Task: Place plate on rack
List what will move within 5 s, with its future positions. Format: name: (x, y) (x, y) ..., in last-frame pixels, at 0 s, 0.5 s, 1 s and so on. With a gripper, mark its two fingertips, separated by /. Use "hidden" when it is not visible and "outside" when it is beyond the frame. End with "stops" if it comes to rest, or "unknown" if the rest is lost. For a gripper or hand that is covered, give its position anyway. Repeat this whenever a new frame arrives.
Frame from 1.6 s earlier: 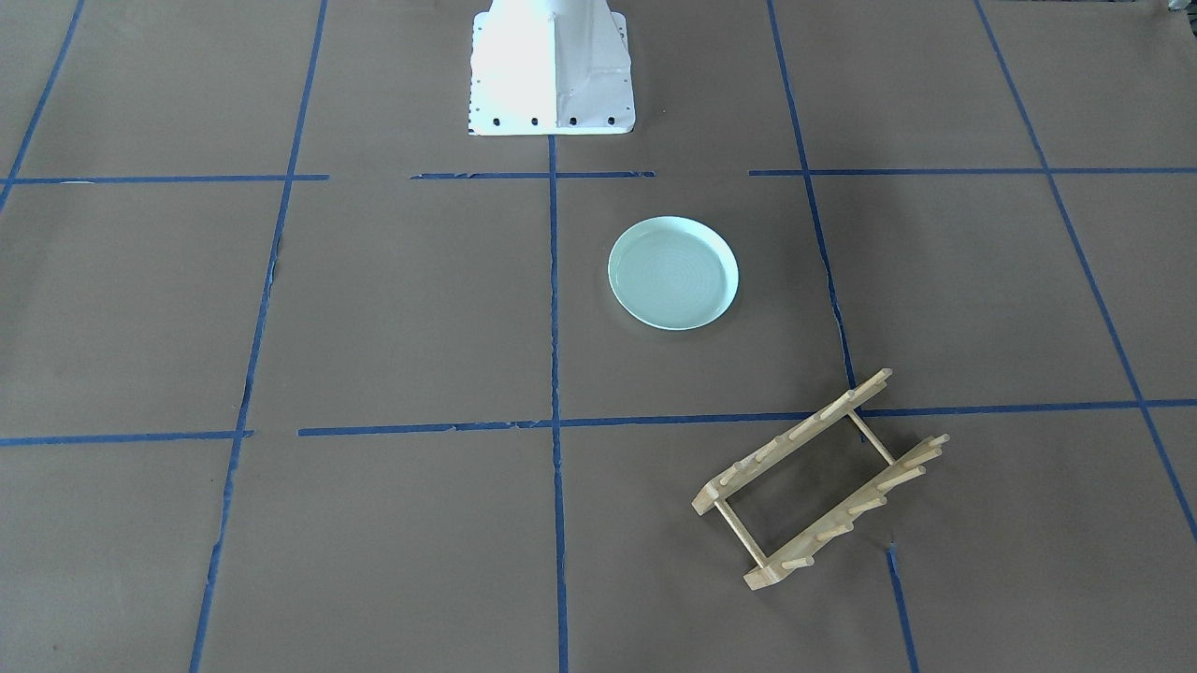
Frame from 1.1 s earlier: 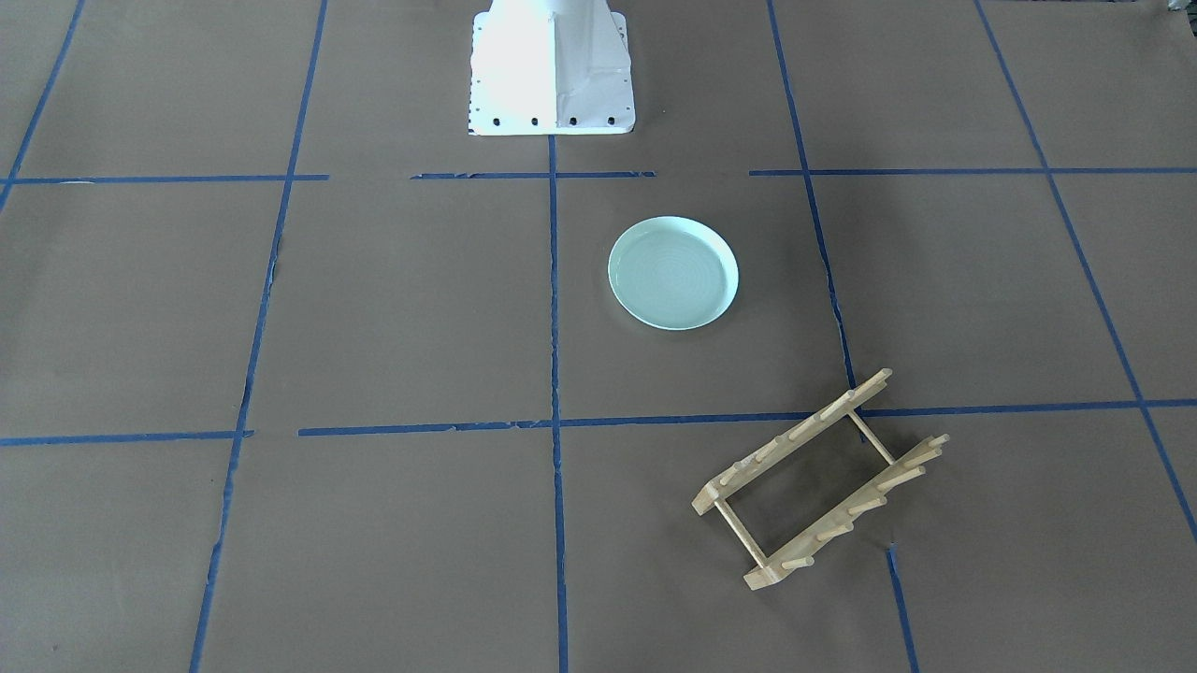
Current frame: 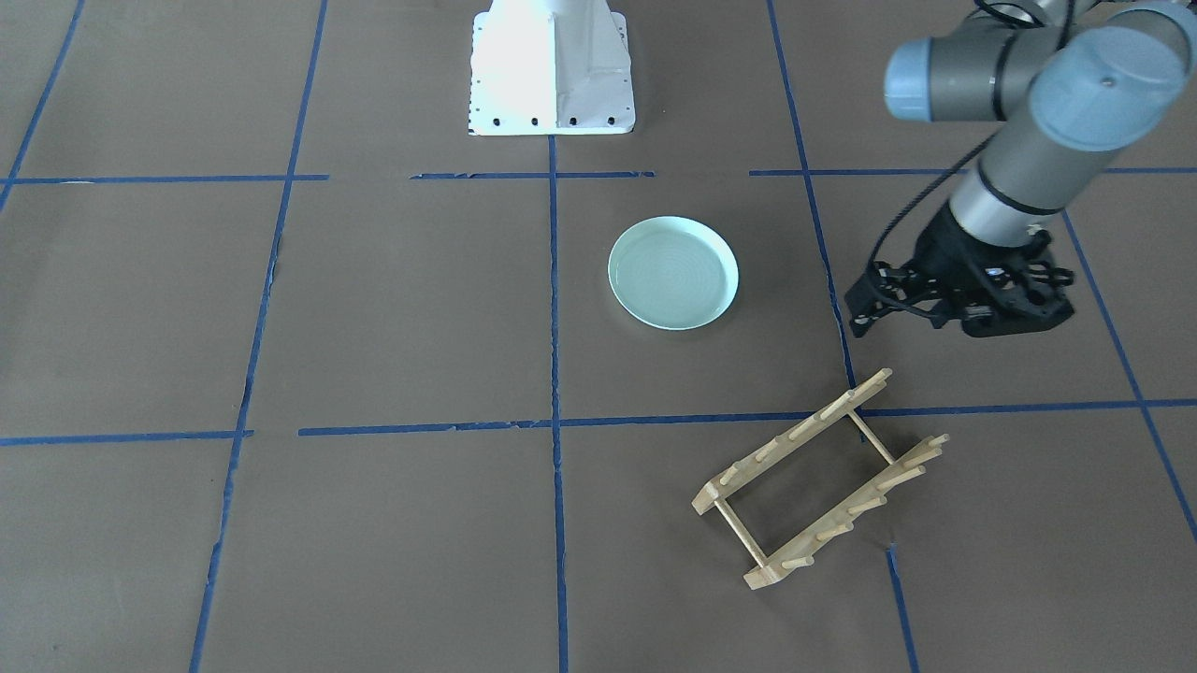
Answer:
light green plate: (673, 273) (673, 273) (673, 273) (673, 273) (673, 273) (672, 273) (660, 276) (647, 279) (691, 320) (823, 422) (956, 523)
robot's left gripper: (933, 324)/(860, 330) (757, 299)/(690, 323) (667, 300)/(607, 324) (649, 289)/(592, 311) (635, 294)/(603, 306) (635, 298)/(619, 304) (626, 299)/(624, 299) (602, 275)/(600, 276) (586, 257)/(584, 257) (764, 333)/(763, 332) (946, 492)/(945, 491)

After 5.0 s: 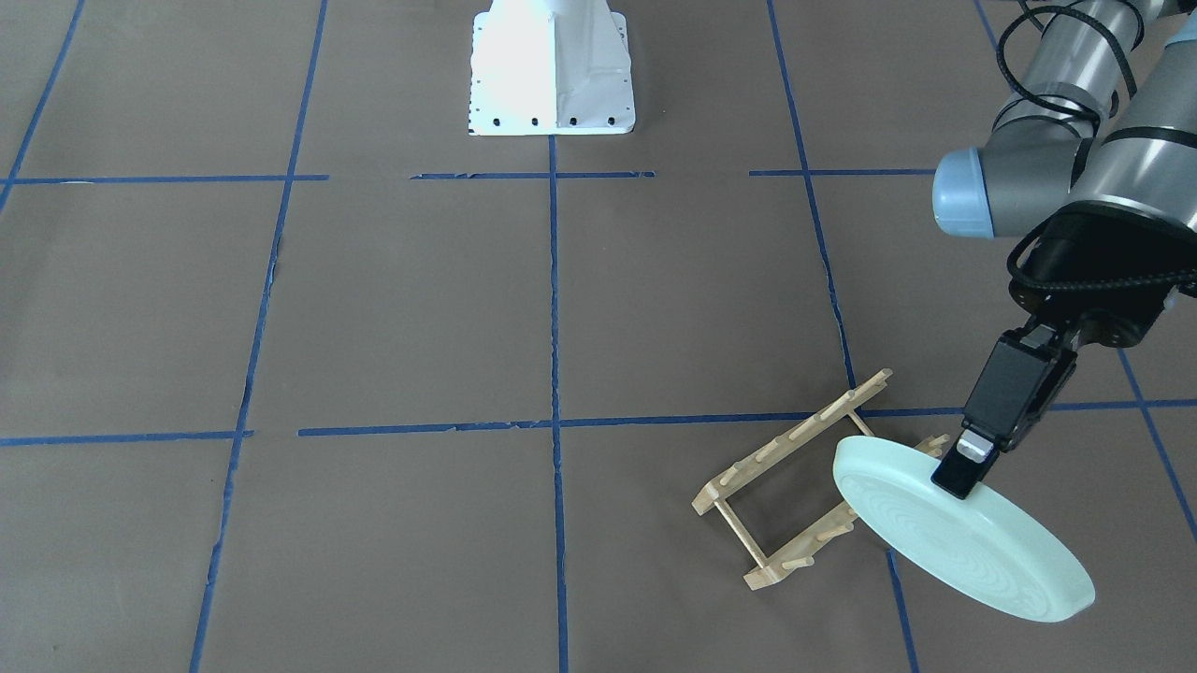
light green plate: (963, 529) (898, 508) (838, 488) (815, 473) (812, 478) (810, 487) stops
robot's left gripper: (943, 491)/(942, 491) (822, 451)/(821, 450) (814, 441)/(814, 440) (792, 430)/(791, 429) (787, 437)/(786, 436) (793, 445)/(790, 443) (826, 452)/(790, 434) (889, 432)/(833, 429) (1013, 368)/(931, 364) outside/(1128, 296) outside

